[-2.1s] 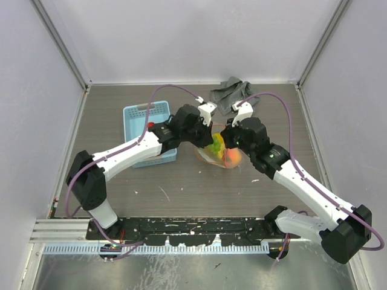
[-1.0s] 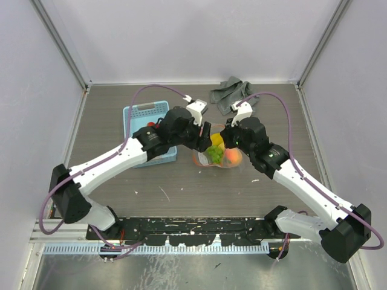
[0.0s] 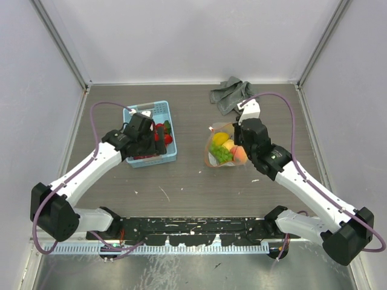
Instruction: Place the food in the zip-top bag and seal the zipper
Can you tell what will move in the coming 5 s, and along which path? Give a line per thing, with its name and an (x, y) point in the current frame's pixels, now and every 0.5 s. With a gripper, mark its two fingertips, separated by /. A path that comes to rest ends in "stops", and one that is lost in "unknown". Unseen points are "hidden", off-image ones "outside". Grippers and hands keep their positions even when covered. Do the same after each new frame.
clear zip-top bag with orange zipper: (228, 146) (238, 147) (236, 147) (233, 148) (233, 148) (232, 148) (232, 148) (232, 148) (231, 148) (230, 149) (228, 149)
green grape bunch: (221, 154) (236, 155) (232, 156) (230, 157) (229, 156) (229, 156) (229, 156) (229, 156) (228, 156) (226, 156) (223, 157)
purple grape bunch: (144, 153) (144, 153) (144, 153) (144, 153) (144, 153) (143, 153) (143, 152) (144, 148) (146, 145) (162, 140) (193, 144)
orange peach: (239, 154) (248, 153) (245, 153) (243, 154) stops
yellow starfruit: (220, 139) (231, 139) (227, 140) (225, 140) (225, 140) (225, 140) (225, 140) (225, 140) (224, 140) (222, 140) (221, 141)
pale yellow fruit: (229, 146) (241, 146) (236, 146) (235, 145) (235, 145) (235, 145) (235, 145) (235, 145) (234, 145) stops
robot's left gripper: (147, 153)/(166, 151) (148, 156)/(167, 152) (152, 154)/(171, 150) (139, 153)/(155, 148) (135, 157)/(150, 149) (135, 159)/(149, 150) (140, 157)/(145, 154) (138, 146)/(140, 145) (140, 140)/(142, 139) (160, 136)/(162, 136) (194, 143)/(196, 143)
robot's right gripper: (238, 128)/(238, 128) (244, 126)/(245, 126) (241, 126)/(242, 126) (239, 128)/(239, 128) (238, 130)/(238, 130) (237, 130)/(238, 130) (237, 130)/(238, 130) (237, 130)/(237, 130) (235, 131)/(235, 130) (230, 131)/(231, 131) (227, 132)/(227, 132)

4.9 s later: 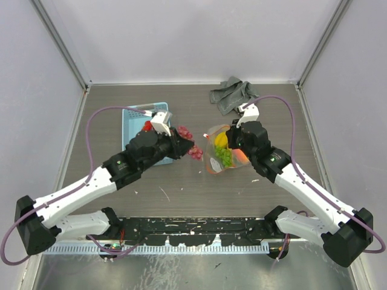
clear zip-top bag with orange zipper: (228, 149) (226, 149) (225, 150) (225, 150) (225, 150) (224, 150) (224, 151) (224, 151) (224, 151) (224, 151) (220, 153)
green grape bunch: (224, 156) (222, 157) (221, 158) (220, 158) (220, 158) (220, 158) (220, 158) (220, 159) (219, 159) (219, 159) (213, 162)
purple grape bunch: (190, 143) (208, 146) (213, 148) (217, 149) (219, 149) (220, 149) (220, 149) (217, 148) (216, 148) (215, 148) (212, 149)
orange peach: (241, 155) (239, 155) (239, 156) (238, 156) (238, 157) (237, 158) (237, 159) (237, 160) (236, 161) (236, 161) (231, 165)
robot's left gripper: (190, 142)/(192, 142) (210, 142)/(212, 143) (215, 147)/(217, 148) (222, 153)/(224, 154) (223, 152)/(225, 153) (219, 140)/(222, 141) (214, 142)/(225, 144) (209, 142)/(222, 144) (189, 154)/(203, 154) (197, 163)/(200, 163) (204, 152)/(205, 152)
robot's right gripper: (227, 132)/(227, 132) (223, 133)/(223, 133) (221, 135)/(221, 135) (220, 135)/(221, 135) (220, 135)/(221, 135) (220, 135)/(221, 135) (222, 135)/(222, 135) (221, 135)/(221, 135) (220, 136)/(221, 136) (220, 136)/(220, 136) (225, 137)/(226, 136)

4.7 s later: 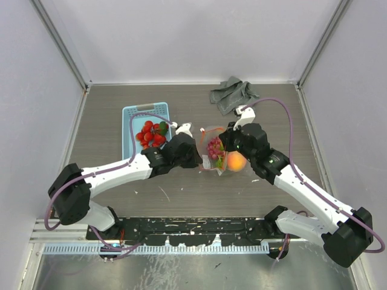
clear zip-top bag with orange zipper: (224, 151) (217, 155) (213, 155) (215, 151) (216, 148) (217, 146) (219, 144) (222, 143) stops
green grape bunch: (219, 159) (208, 165) (204, 167) (206, 163) (208, 160) (210, 157) (212, 156) (215, 155) stops
purple grape bunch: (215, 148) (209, 150) (208, 149) (211, 144) (214, 141) (216, 138) (219, 137) stops
orange peach: (236, 161) (227, 168) (223, 170) (223, 166) (224, 163) (225, 161) (228, 158) (231, 157) stops
yellow starfruit: hidden hidden (199, 158) (203, 152) (206, 148) (208, 146) (210, 144) (212, 144) stops
pale yellow fruit: hidden hidden (215, 161) hidden hidden hidden hidden (230, 146) stops
robot's left gripper: (201, 160)/(201, 160) (208, 146)/(209, 146) (205, 153)/(206, 153) (201, 140)/(201, 140) (200, 142)/(201, 142) (197, 138)/(198, 138) (198, 138)/(198, 138) (194, 139)/(199, 139) (166, 130)/(183, 129) (144, 135)/(161, 130) (147, 133)/(160, 130)
robot's right gripper: (220, 136)/(221, 136) (229, 136)/(229, 136) (229, 143)/(230, 142) (234, 130)/(234, 129) (236, 131)/(236, 131) (235, 126)/(235, 126) (237, 126)/(237, 126) (235, 125)/(235, 124) (233, 125)/(233, 125) (231, 126)/(232, 126) (231, 129)/(232, 129)

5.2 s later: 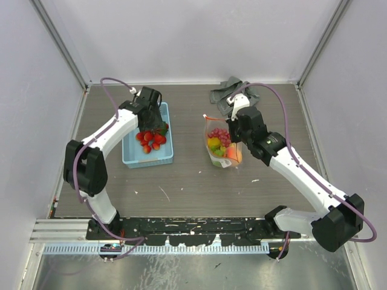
red fruit cluster with green leaves: (152, 137) (153, 137) (153, 131) (166, 128) (191, 127) (205, 123) (211, 128) (210, 132) (218, 130) (213, 138) (213, 143)
robot's left gripper: (149, 129)/(160, 126) (155, 132)/(158, 131) (148, 129)/(149, 129) (157, 127)/(158, 127) (182, 129)/(183, 129) (194, 125)/(195, 125) (199, 130)/(200, 130) (197, 136)/(198, 136) (207, 132)/(207, 132) (202, 141)/(203, 141) (202, 147)/(203, 147)

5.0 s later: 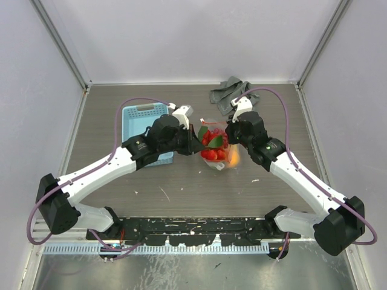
clear zip-top bag with orange zipper: (220, 145) (219, 143) (217, 143) (217, 142) (217, 144) (218, 148) (218, 148) (218, 149) (216, 149) (214, 149) (211, 151)
green grape bunch: (215, 158) (212, 156) (211, 155) hidden hidden hidden hidden (214, 160) (213, 162) (211, 164) (209, 166)
purple grape bunch: (218, 137) hidden hidden hidden hidden hidden hidden hidden hidden (214, 142) (212, 145)
red fruit cluster with green leaves: (213, 144) (211, 136) (211, 135) (209, 133) (209, 138) (211, 144) (210, 144) (210, 146) (208, 146) (207, 147) (206, 150)
orange peach: (231, 158) (227, 157) (226, 156) (226, 156) (227, 157) (230, 157) (230, 156) (229, 157) (227, 159) (225, 161) (224, 164)
robot's left gripper: (203, 147)/(203, 147) (203, 134)/(204, 134) (205, 134)/(206, 134) (207, 139)/(208, 140) (208, 148)/(213, 150) (209, 156)/(219, 159) (201, 149)/(217, 154) (193, 150)/(200, 151) (196, 151)/(197, 151) (194, 150)/(195, 150) (189, 145)/(195, 146)
robot's right gripper: (227, 130)/(227, 130) (224, 130)/(224, 130) (218, 130)/(219, 130) (219, 130)/(219, 130) (220, 131)/(220, 131) (221, 133)/(222, 133) (220, 132)/(220, 132) stops

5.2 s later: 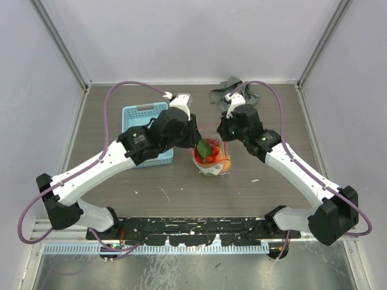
clear zip-top bag with orange zipper: (210, 151) (210, 151) (210, 152) (210, 151) (211, 149) (211, 148) (212, 148) (212, 148) (211, 148) (205, 151) (200, 154)
green grape bunch: (208, 167) (208, 167) (207, 167) (208, 167) (209, 166) (211, 166) (212, 166) (212, 166) (209, 165) (202, 167) (195, 170)
red fruit cluster with green leaves: (206, 151) (204, 151) (203, 151) (203, 151) (204, 149) (204, 148) (205, 148) (205, 148) (203, 150) (194, 153) (186, 155)
orange peach: (223, 165) (223, 165) (222, 164) (222, 164) (223, 162) (224, 161) (225, 160) (226, 159) (223, 156) (218, 154) (213, 154)
robot's left gripper: (195, 136)/(201, 137) (205, 146)/(211, 147) (202, 152)/(208, 153) (200, 152)/(211, 154) (181, 132)/(195, 133) (178, 130)/(189, 132) (188, 127)/(194, 133) (196, 135)/(196, 136) (191, 138)/(191, 139) (185, 141)/(186, 142) (183, 140)/(183, 140)
robot's right gripper: (219, 130)/(219, 130) (219, 130)/(219, 130) (218, 130)/(219, 130) (219, 130)/(219, 130) (219, 128)/(220, 128) (221, 127)/(222, 127) (221, 126)/(221, 126) (221, 126)/(221, 126) (219, 126)/(221, 125) (211, 126)/(218, 122) (185, 144)/(190, 130)

